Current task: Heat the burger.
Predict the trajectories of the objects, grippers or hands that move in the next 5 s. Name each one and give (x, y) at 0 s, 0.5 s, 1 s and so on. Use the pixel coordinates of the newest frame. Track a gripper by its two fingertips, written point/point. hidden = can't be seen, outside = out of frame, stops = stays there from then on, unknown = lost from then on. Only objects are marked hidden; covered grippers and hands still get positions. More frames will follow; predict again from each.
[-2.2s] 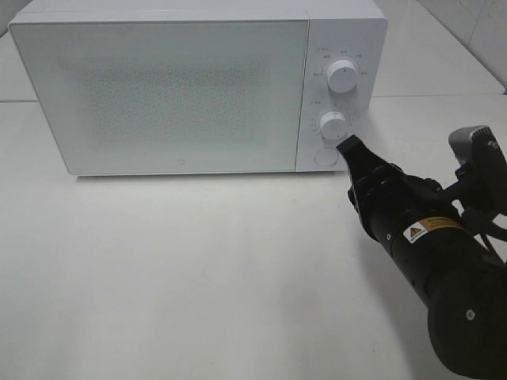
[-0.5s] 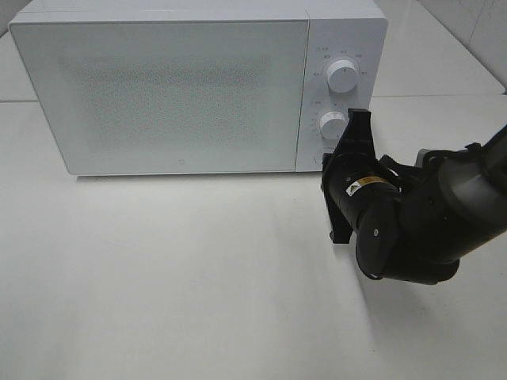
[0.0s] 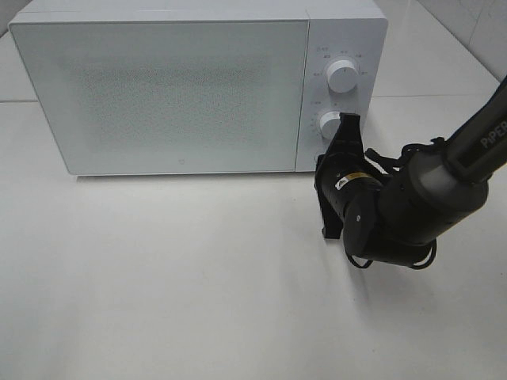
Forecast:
white microwave door: (168, 98) (168, 98) (168, 98) (143, 132) (112, 164) (67, 186) (52, 194) stops
right gripper: (324, 158)/(323, 164) (325, 156)/(324, 162) (323, 154)/(322, 161) (322, 154)/(322, 160) (322, 154)/(321, 160) (322, 154)/(321, 160) (335, 167)/(336, 174) (329, 203)/(333, 211) (328, 268)/(334, 274) (373, 279)/(382, 278) (405, 229)/(406, 218)

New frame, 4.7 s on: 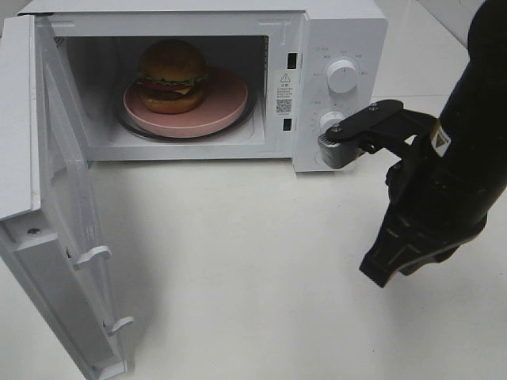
right gripper: (400, 265)/(410, 261) (409, 204)/(402, 190) (382, 174)/(361, 173) (366, 181)/(341, 175) (318, 201)/(297, 194) (283, 184)/(268, 179) (254, 170)/(242, 165) (233, 161)/(225, 150) (221, 157)/(215, 139) (211, 153)/(208, 131) (206, 144)/(204, 126)

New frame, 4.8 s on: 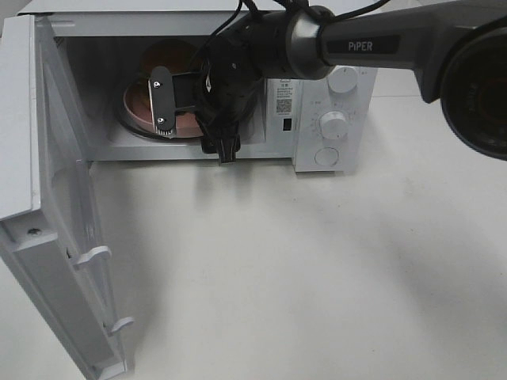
pink plate: (186, 102) (187, 102) (189, 102) (179, 110) (172, 116) (174, 122) (183, 145) (201, 156) (233, 171) (273, 188) (331, 197)
burger: (173, 77) (174, 76) (178, 75) (167, 81) (159, 87) (161, 93) (167, 115) (184, 122) (216, 132) (255, 145) (307, 148)
right gripper: (208, 148)/(204, 125) (204, 139)/(203, 127) (199, 136)/(198, 130) (193, 144)/(192, 137) (195, 151)/(193, 145) (203, 161)/(201, 154) (223, 184)/(221, 177) (248, 198)/(246, 191) (285, 217)/(283, 210) (327, 243)/(323, 235) (382, 267)/(373, 256)

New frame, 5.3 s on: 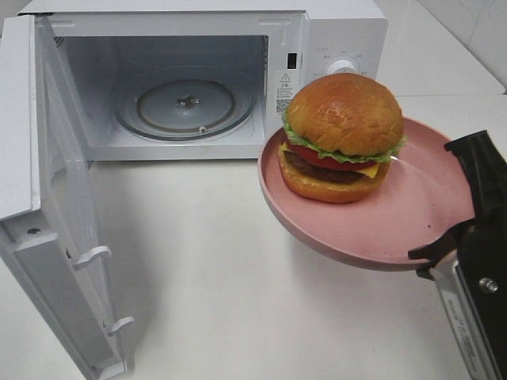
pink plate: (369, 192) (440, 181) (483, 176) (505, 174) hidden hidden hidden hidden hidden hidden hidden
burger: (341, 139) (412, 126) hidden hidden hidden hidden hidden hidden hidden hidden hidden
right gripper: (419, 271)/(410, 254) (480, 267)/(472, 246) outside outside outside outside outside outside (505, 310)/(505, 301) (505, 300)/(505, 290) (505, 299)/(505, 290)

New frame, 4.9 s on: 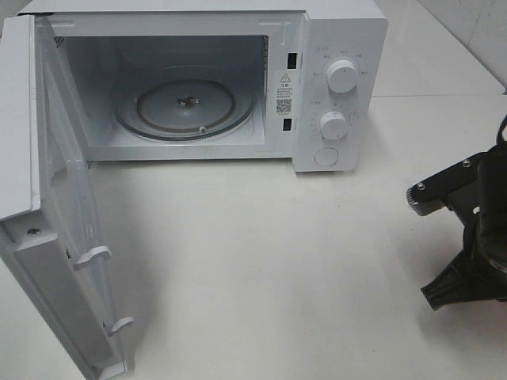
right gripper: (505, 296)/(505, 287) (502, 312)/(501, 302) (487, 326)/(504, 302) (485, 285)/(503, 261) outside outside outside outside outside outside outside

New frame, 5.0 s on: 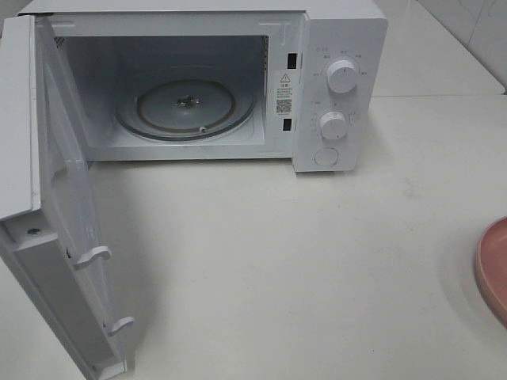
white microwave door: (52, 194) (52, 194) (52, 194) (52, 194) (52, 194) (52, 194) (52, 194) (59, 192) (135, 152) (157, 125) (166, 112)
left gripper: outside outside outside outside outside outside outside outside (70, 128)/(74, 139) (131, 107)/(134, 118) (176, 98)/(180, 108)

